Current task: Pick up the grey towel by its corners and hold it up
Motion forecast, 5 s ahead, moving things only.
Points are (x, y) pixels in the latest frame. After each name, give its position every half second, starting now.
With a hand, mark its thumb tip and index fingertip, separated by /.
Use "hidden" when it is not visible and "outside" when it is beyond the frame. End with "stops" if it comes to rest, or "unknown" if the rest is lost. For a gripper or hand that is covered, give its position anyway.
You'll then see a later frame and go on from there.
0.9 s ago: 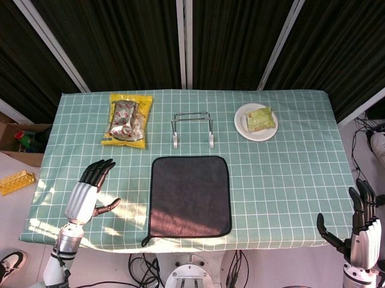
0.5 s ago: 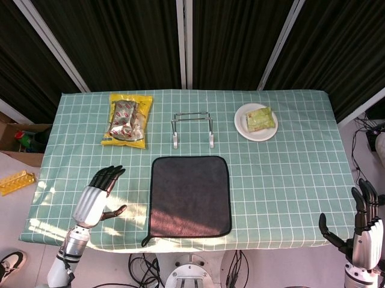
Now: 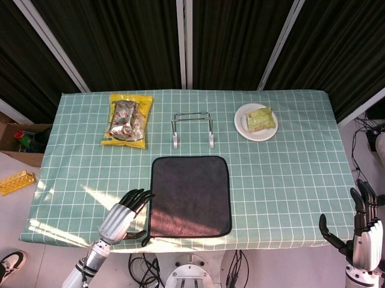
grey and blue towel: (190, 197) (190, 197) (190, 197) (190, 197) (190, 197) (190, 196) (190, 196) (191, 196) (191, 196) (193, 194) (196, 190)
left robot hand: (145, 232)/(155, 195) (156, 243)/(169, 206) (160, 243)/(173, 207) (160, 239)/(172, 205) (158, 237)/(171, 205) (158, 232)/(169, 206) (158, 225)/(164, 210) (159, 221)/(161, 214) (158, 222)/(161, 215) (167, 217)/(168, 211) (177, 201)/(177, 196)
right robot hand: (322, 215)/(352, 189) (324, 217)/(354, 190) (324, 216)/(353, 190) (325, 216)/(353, 191) (324, 217)/(353, 190) (323, 216)/(352, 190) (323, 216)/(351, 189) (322, 215)/(350, 188) (323, 216)/(351, 189) (297, 223)/(305, 192) (262, 236)/(260, 202)

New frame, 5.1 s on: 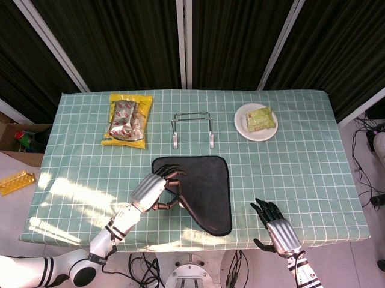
grey and blue towel: (197, 190) (199, 187) (200, 185) (200, 184) (200, 183) (199, 174) (195, 166) (193, 151) (191, 131) (194, 125) (194, 133)
left robot hand: (179, 198)/(179, 193) (180, 186)/(181, 181) (180, 179)/(180, 174) (179, 178)/(179, 173) (178, 179)/(179, 174) (169, 171)/(170, 165) (157, 159)/(159, 153) (150, 137)/(152, 132) (145, 107)/(143, 97) (144, 94)/(126, 67) (142, 103)/(122, 74)
right robot hand: (254, 239)/(251, 204) (236, 237)/(232, 205) (226, 231)/(223, 206) (227, 228)/(228, 212) (231, 221)/(232, 213) (238, 193)/(239, 187) (238, 160)/(240, 155) (233, 133)/(234, 127) (224, 105)/(227, 94) (220, 96)/(231, 63) (215, 111)/(227, 70)

